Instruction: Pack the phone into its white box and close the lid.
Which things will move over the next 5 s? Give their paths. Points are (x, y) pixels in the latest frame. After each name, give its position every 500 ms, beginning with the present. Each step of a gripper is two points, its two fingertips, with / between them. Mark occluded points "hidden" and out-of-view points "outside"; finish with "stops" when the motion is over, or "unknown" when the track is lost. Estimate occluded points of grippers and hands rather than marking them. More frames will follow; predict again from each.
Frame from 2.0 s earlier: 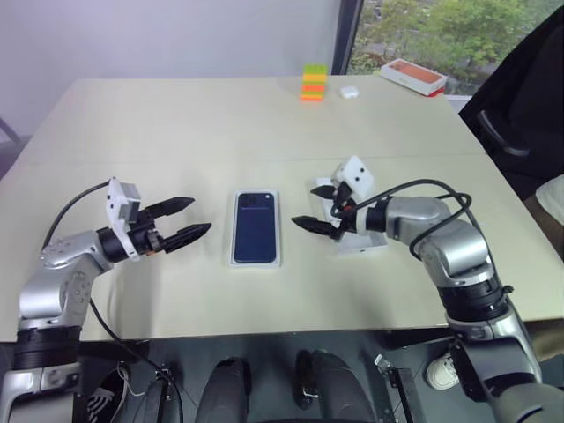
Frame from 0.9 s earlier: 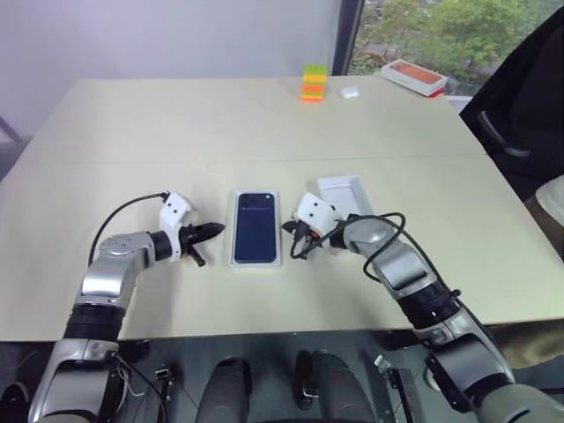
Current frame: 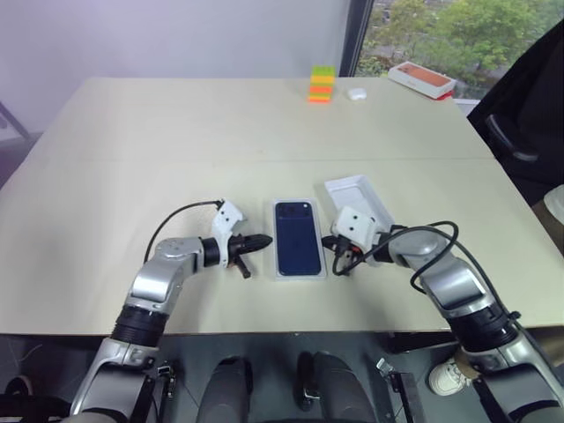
white box lid with blue phone picture: (364, 214) (364, 214) (364, 214) (361, 214) (361, 214) (359, 214) (352, 211) (346, 184) (271, 126) (250, 189) (241, 219)
left gripper: (271, 238)/(272, 241) (271, 238)/(271, 241) (238, 220)/(242, 225) (228, 204)/(246, 227) (227, 201)/(246, 225) (228, 199)/(249, 222) (228, 199)/(249, 220) (222, 196)/(244, 217) (208, 180)/(231, 204) (190, 177)/(213, 201) (195, 190)/(218, 214)
right gripper: (321, 241)/(322, 240) (321, 241)/(322, 239) (324, 226)/(327, 221) (323, 212)/(342, 179) (324, 218)/(345, 187) (329, 231)/(349, 204) (332, 225)/(341, 216) (328, 200)/(334, 196) (260, 146)/(264, 152) (240, 192)/(245, 197) (231, 221)/(235, 226)

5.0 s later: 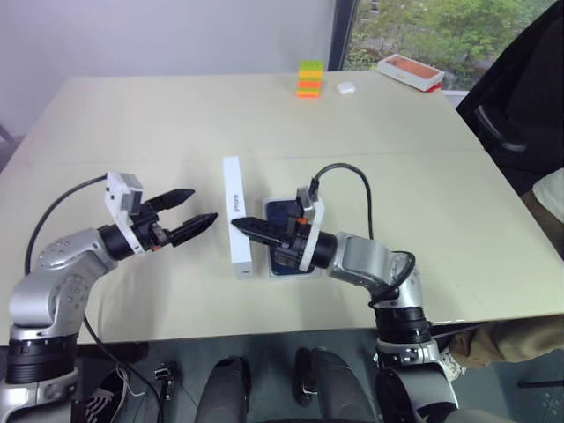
white box lid with blue phone picture: (241, 219) (243, 228) (249, 230) (263, 231) (274, 235) (275, 235) (275, 235) (281, 234) (297, 233) (299, 234) (301, 234)
left gripper: (195, 190)/(218, 214) (217, 212)/(223, 217) (238, 218)/(240, 222) (258, 222)/(259, 225) (263, 220)/(264, 223) (241, 227)/(243, 229) (243, 243)/(245, 246) (254, 239)/(255, 241) (268, 236)/(269, 239) (263, 225)/(264, 228) (261, 200)/(262, 203)
right gripper: (231, 221)/(235, 226) (232, 228)/(237, 233) (242, 218)/(248, 229) (278, 184)/(284, 190) (302, 191)/(306, 193) (303, 206)/(303, 204) (299, 224)/(299, 222) (306, 229)/(307, 227) (322, 230)/(323, 227) (325, 221)/(326, 219) (325, 189)/(326, 187)

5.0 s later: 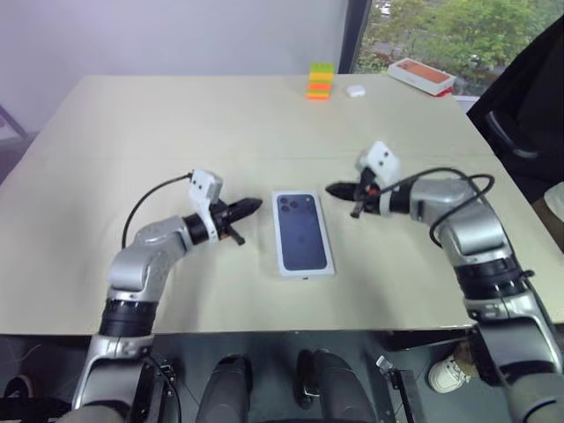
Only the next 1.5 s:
left gripper: (261, 200)/(262, 203) (286, 213)/(287, 216) (287, 249)/(287, 251) (207, 189)/(227, 211)
right gripper: (325, 189)/(326, 187) (309, 214)/(310, 211) (312, 262)/(313, 259) (323, 219)/(337, 186)

